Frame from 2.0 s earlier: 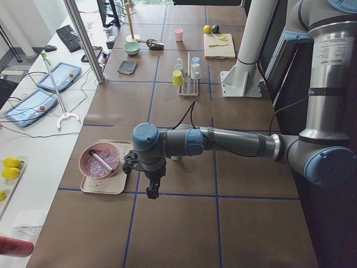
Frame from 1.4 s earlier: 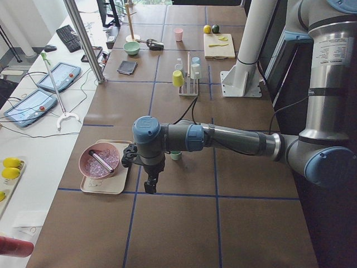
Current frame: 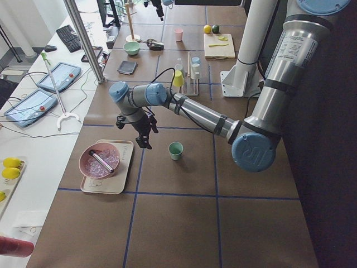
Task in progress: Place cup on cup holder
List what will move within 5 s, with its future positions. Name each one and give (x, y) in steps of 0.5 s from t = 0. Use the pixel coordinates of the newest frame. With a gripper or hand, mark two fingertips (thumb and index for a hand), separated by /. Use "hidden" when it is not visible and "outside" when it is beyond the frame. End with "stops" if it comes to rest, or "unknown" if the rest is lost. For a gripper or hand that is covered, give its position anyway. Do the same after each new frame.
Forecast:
green cup: (176, 151) (176, 151) (176, 151) (176, 151) (176, 151) (176, 151) (176, 151) (176, 149) (173, 142) (171, 136) (162, 126)
robot's left gripper: (151, 149)/(157, 134) (154, 148)/(159, 135) (162, 155)/(167, 141) (165, 156)/(169, 143) (168, 157)/(171, 144) (172, 158)/(176, 146) (177, 159)/(179, 147) (178, 160)/(181, 148) (181, 156)/(183, 147) (176, 146)/(178, 137) (158, 136)/(162, 127)
robot's right gripper: (163, 21)/(163, 16) (165, 26)/(166, 21) (169, 30)/(170, 26) (171, 33)/(172, 28) (174, 36)/(175, 31) (176, 37)/(176, 33) (178, 39)/(178, 34) (179, 39)/(179, 34) (180, 39)/(180, 35) (179, 38)/(179, 35) (173, 35)/(172, 31)

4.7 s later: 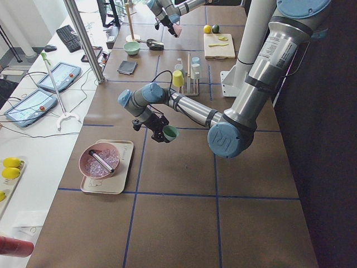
green cup: (170, 133) (158, 121) (147, 109) (145, 100) (155, 83) (166, 66) (179, 61) (192, 58) (204, 56) (200, 57) (198, 61)
pink cup: (176, 31) (171, 30) (166, 28) (163, 30) (156, 29) (150, 28) (149, 27) (149, 26) (149, 26) (157, 30) (161, 39)
robot's left gripper: (170, 143)/(173, 133) (152, 132)/(158, 123) (142, 115)/(150, 108) (137, 100)/(147, 95) (142, 81)/(153, 78) (158, 61)/(169, 59) (173, 48)/(183, 48) (192, 50)/(202, 48) (199, 57)/(208, 54) (195, 57)/(204, 55) (193, 61)/(202, 59)
robot's right gripper: (177, 37)/(177, 33) (171, 34)/(170, 30) (167, 34)/(164, 31) (163, 35)/(160, 33) (157, 34)/(152, 32) (152, 33)/(146, 31) (148, 30)/(141, 27) (148, 30)/(141, 28) (149, 28)/(142, 26) (157, 30)/(149, 29) (162, 40)/(153, 38)

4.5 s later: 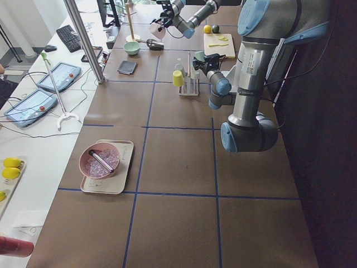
green cup: (200, 58) (198, 61) (197, 66) (197, 71) (197, 77) (197, 78) (197, 78) (197, 78) hidden hidden hidden
pink cup: (157, 31) (161, 40) (166, 45) (170, 49) (175, 54) (177, 57) (177, 59) (178, 62) hidden hidden hidden
robot's left gripper: (195, 58)/(204, 55) (193, 61)/(202, 59) (191, 66)/(200, 64) (191, 68)/(199, 65) (189, 69)/(202, 65) (187, 64)/(199, 61) (178, 58)/(190, 55) (169, 62)/(181, 58) (155, 78)/(168, 73) (155, 101)/(166, 93) (153, 121)/(162, 111)
robot's right gripper: (157, 30)/(149, 30) (163, 41)/(154, 40) (172, 53)/(163, 50) (180, 58)/(171, 56) (180, 57)/(171, 56) (181, 58)/(172, 56) (182, 58)/(172, 57) (183, 58)/(171, 55) (167, 49)/(155, 46) (152, 47)/(141, 43) (145, 46)/(137, 41)

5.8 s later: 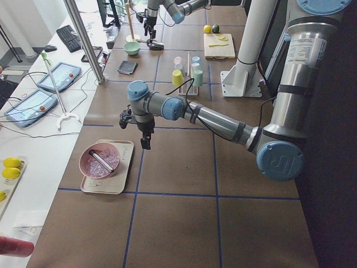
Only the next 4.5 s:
person's hand: outside outside outside outside (30, 68)/(32, 67) (27, 71)/(30, 69) (24, 74)/(27, 73) stops
robot's left gripper: (147, 162)/(149, 145) (156, 188)/(154, 169) (158, 191)/(158, 171) (158, 188)/(161, 168) (161, 190)/(165, 171) (169, 201)/(171, 180) (169, 201)/(171, 180) (167, 200)/(169, 179) stops
robot's right gripper: (153, 41)/(149, 35) (156, 32)/(153, 26) (161, 16)/(161, 11) (171, 6)/(173, 1) (179, 2)/outside stops

